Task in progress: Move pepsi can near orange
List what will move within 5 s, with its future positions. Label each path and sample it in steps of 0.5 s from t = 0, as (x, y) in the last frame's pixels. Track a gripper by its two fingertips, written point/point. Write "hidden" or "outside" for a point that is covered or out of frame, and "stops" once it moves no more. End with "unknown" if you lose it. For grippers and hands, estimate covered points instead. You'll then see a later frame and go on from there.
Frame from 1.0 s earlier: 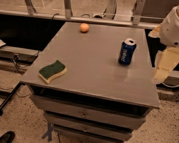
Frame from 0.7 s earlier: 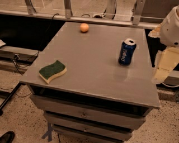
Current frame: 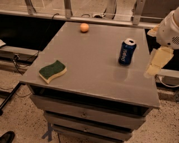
blue pepsi can: (127, 53) (127, 53) (127, 53) (127, 53) (127, 53) (127, 53) (127, 53) (128, 49) (133, 40) (132, 40) (129, 40)
robot gripper: (147, 76)/(148, 33) (141, 73)/(147, 35) (136, 68)/(145, 35) (136, 67)/(145, 35) (133, 64)/(143, 36) (128, 61)/(138, 38) (121, 61)/(130, 42) (122, 53)/(129, 41) (126, 43)/(133, 32) (124, 43)/(132, 32) (121, 42)/(128, 32)

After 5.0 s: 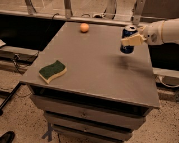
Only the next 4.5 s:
blue pepsi can: (129, 40) (114, 33) (101, 27) (96, 26) stops
robot gripper: (121, 42)/(128, 32) (107, 35)/(113, 26) (94, 29)/(100, 22) (89, 26)/(95, 20) (88, 25)/(94, 19) (88, 24)/(93, 18) (87, 24)/(93, 19) (87, 24)/(93, 19) (85, 25)/(93, 17) (92, 25)/(99, 15)

